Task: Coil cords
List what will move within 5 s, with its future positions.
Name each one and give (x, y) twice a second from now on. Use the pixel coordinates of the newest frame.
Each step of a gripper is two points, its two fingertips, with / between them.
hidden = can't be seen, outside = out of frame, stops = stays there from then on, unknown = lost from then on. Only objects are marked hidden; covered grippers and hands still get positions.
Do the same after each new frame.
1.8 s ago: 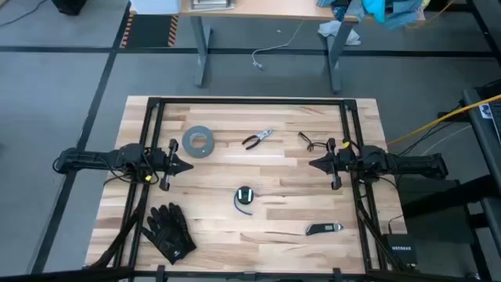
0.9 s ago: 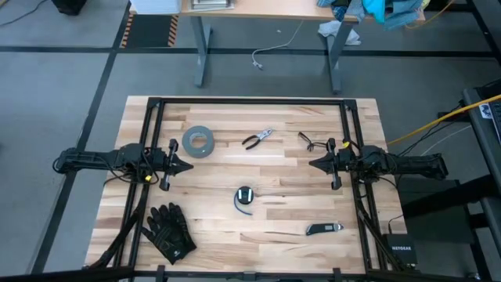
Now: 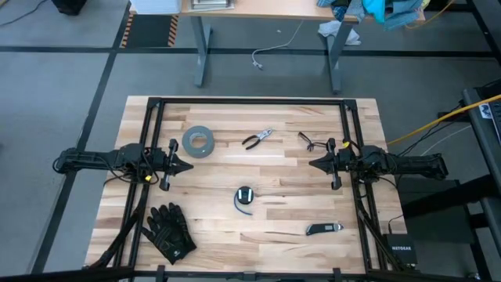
robot's left gripper: (195, 168)/(195, 168) (195, 168)/(195, 168) (195, 168)/(195, 168) (195, 168)/(195, 168) (195, 168)/(195, 168) (195, 168)/(195, 168) (195, 168)/(195, 168) (195, 165)/(195, 166) (186, 153)/(186, 153) (204, 147)/(204, 147) (221, 172)/(221, 172)
robot's right gripper: (308, 164)/(308, 164) (308, 164)/(308, 164) (308, 164)/(308, 164) (308, 163)/(308, 163) (309, 163)/(309, 163) (316, 155)/(316, 155) (305, 148)/(305, 148) (294, 145)/(294, 145) (293, 138)/(293, 138) (280, 146)/(280, 145) (266, 186)/(265, 180)

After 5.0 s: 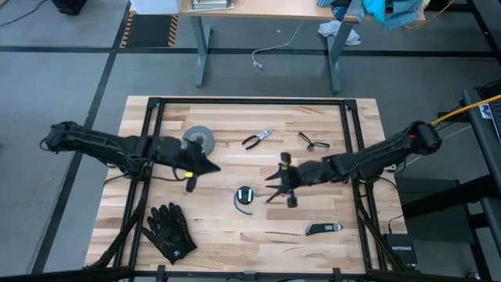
robot's left gripper: (221, 172)/(221, 172) (229, 183)/(229, 183) (230, 191)/(230, 191) (230, 196)/(230, 196) (230, 198)/(230, 198) (230, 197)/(230, 197) (232, 198)/(232, 198) (232, 197)/(232, 197) (232, 198)/(232, 198) (232, 202)/(232, 202) (236, 198)/(236, 198)
robot's right gripper: (266, 186)/(265, 180) (260, 201)/(258, 193) (257, 201)/(255, 193) (251, 200)/(248, 193) (252, 200)/(249, 194) (252, 199)/(250, 193) (253, 197)/(250, 193) (253, 197)/(250, 194) (252, 200)/(249, 196) stops

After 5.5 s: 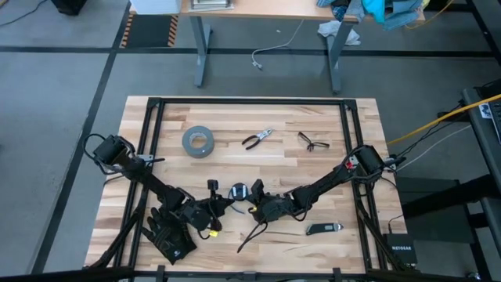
black spool of blue cord: (239, 193) (239, 193) (239, 193) (239, 193) (240, 192) (241, 190) (242, 190) (243, 197) (245, 201) stops
robot's left gripper: (234, 200)/(234, 200) (231, 195)/(230, 201) (233, 189)/(231, 195) (233, 190)/(231, 195) (232, 192)/(232, 194) (235, 192)/(234, 192) (235, 193)/(235, 193) (236, 198)/(236, 198) stops
robot's right gripper: (247, 199)/(247, 199) (247, 199)/(247, 199) (246, 197)/(246, 197) (245, 198)/(245, 198) (244, 199)/(244, 199) (244, 199)/(244, 197) (253, 199)/(252, 193) (255, 196)/(252, 188) (254, 199)/(252, 194) stops

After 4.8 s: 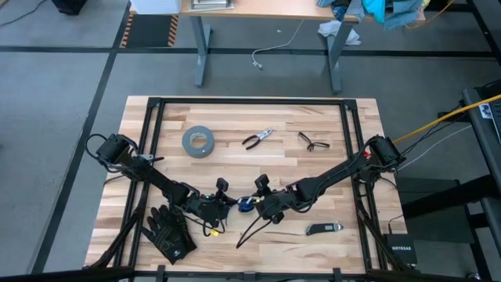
black spool of blue cord: (246, 204) (246, 204) (247, 205) (247, 205) (248, 205) (250, 205) (254, 206) (259, 207) stops
robot's left gripper: (236, 202)/(236, 202) (237, 202)/(237, 202) (237, 202)/(237, 202) (237, 202)/(237, 202) (237, 202)/(237, 203) (236, 200)/(236, 207) (234, 201)/(235, 210) (244, 213)/(244, 221) (252, 210)/(252, 218) stops
robot's right gripper: (256, 201)/(253, 194) (252, 203)/(251, 199) (252, 204)/(251, 200) (251, 201)/(251, 201) (251, 201)/(251, 201) (254, 200)/(254, 200) (257, 193)/(257, 193) (265, 203)/(265, 203) stops

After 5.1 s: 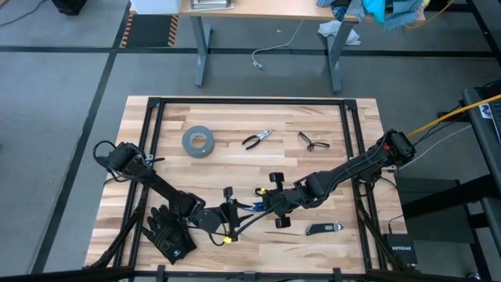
black spool of blue cord: (260, 208) (260, 207) (259, 207) (259, 207) (259, 207) (258, 206) (256, 205) (253, 205) (253, 205) (252, 206) (250, 213)
robot's left gripper: (252, 208)/(253, 214) (254, 211)/(254, 212) (254, 212)/(254, 212) (253, 212)/(253, 212) (253, 211)/(253, 211) (251, 217)/(251, 217) (251, 215)/(251, 215) (247, 208)/(247, 208) (247, 205)/(247, 205) (244, 211)/(244, 211) (241, 221)/(241, 221)
robot's right gripper: (265, 201)/(265, 201) (265, 202)/(265, 202) (265, 202)/(265, 202) (265, 203)/(265, 203) (265, 205)/(264, 200) (279, 202)/(279, 195) (276, 215)/(277, 208) (268, 214)/(269, 204) (264, 209)/(265, 205) (265, 212)/(265, 212) (263, 215)/(263, 214)

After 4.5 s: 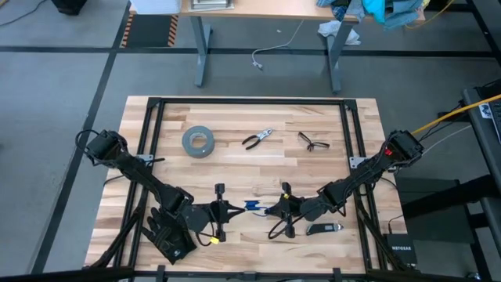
black spool of blue cord: (252, 206) (250, 213) (250, 218) (254, 219) (255, 217) (252, 212) (242, 208) (238, 207) (240, 214) (246, 225) (248, 236)
robot's left gripper: (244, 211)/(244, 211) (241, 221)/(241, 221) (243, 225)/(243, 225) (247, 224)/(247, 224) (247, 222)/(247, 222) (242, 218)/(242, 218) (233, 213)/(233, 213) (230, 212)/(230, 212) (230, 218)/(230, 218) (237, 230)/(237, 230) (240, 242)/(240, 242)
robot's right gripper: (265, 212)/(265, 212) (263, 215)/(263, 214) (256, 206)/(256, 205) (255, 203)/(255, 203) (261, 203)/(261, 202) (268, 201)/(268, 201) (273, 209)/(273, 209) (276, 222)/(276, 221) (270, 219)/(270, 218) (265, 217)/(265, 216) (259, 212)/(259, 211)

